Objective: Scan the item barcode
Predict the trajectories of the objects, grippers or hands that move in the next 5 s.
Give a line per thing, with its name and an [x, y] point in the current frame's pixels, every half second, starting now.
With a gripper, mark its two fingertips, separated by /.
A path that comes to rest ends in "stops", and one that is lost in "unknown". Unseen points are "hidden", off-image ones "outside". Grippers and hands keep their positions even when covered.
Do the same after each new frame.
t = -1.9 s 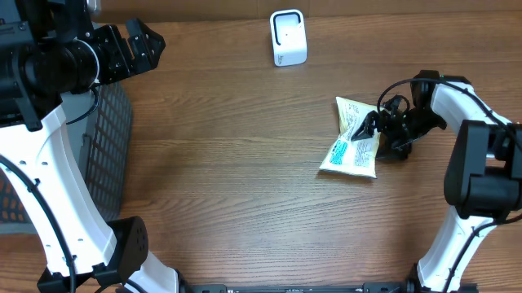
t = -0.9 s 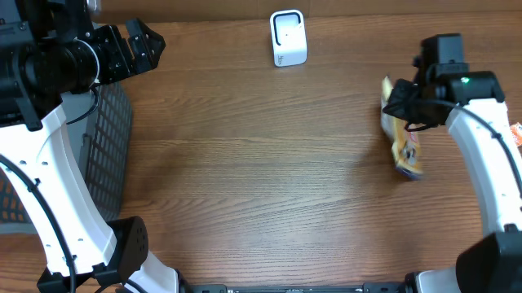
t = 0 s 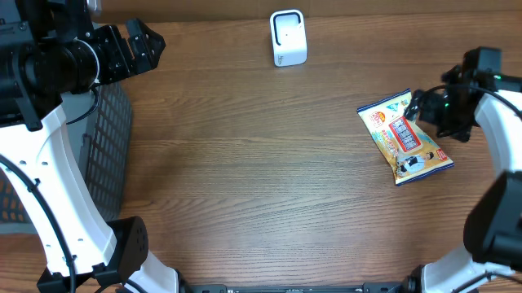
yellow snack bag with blue edges: [405, 138] [402, 139] [365, 104] [312, 52] [310, 34] [333, 33] [362, 35] [470, 78] [506, 92] stops
robot's right gripper: [402, 117]/[438, 131] [399, 140]/[422, 148] [398, 146]/[399, 147] [312, 69]/[313, 69] [295, 47]/[295, 48] [286, 45]/[286, 45] [380, 41]/[380, 41] outside [512, 85]/outside outside [455, 125]/[495, 158]

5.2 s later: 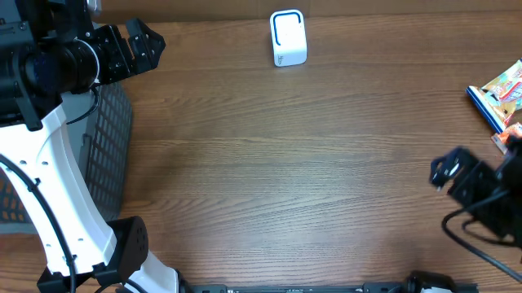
robot's left gripper: [113, 62]/[160, 43] [113, 62]/[160, 43] [114, 62]/[160, 43] [113, 62]/[160, 43] [113, 62]/[160, 43] [113, 62]/[160, 43] [113, 62]/[160, 43] [113, 62]/[160, 43] [113, 62]/[160, 43] [113, 61]/[160, 44] [127, 103]/[175, 98]
robot's right gripper: [432, 164]/[474, 196] [426, 183]/[469, 216] [403, 171]/[445, 185] [391, 167]/[428, 168] [390, 164]/[428, 162] [393, 163]/[432, 164] [394, 164]/[440, 163] stops

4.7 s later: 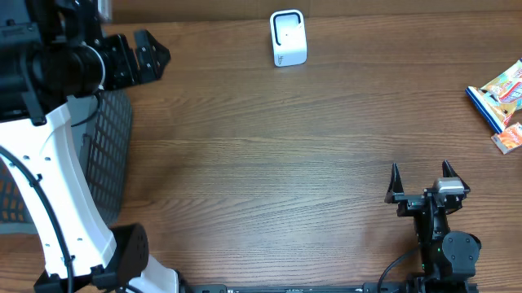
robot's left gripper: [118, 69]/[165, 56] [143, 132]/[191, 135] [166, 185]/[209, 192] [163, 166]/[208, 176] [155, 169]/[198, 170] [149, 173]/[192, 170] stops

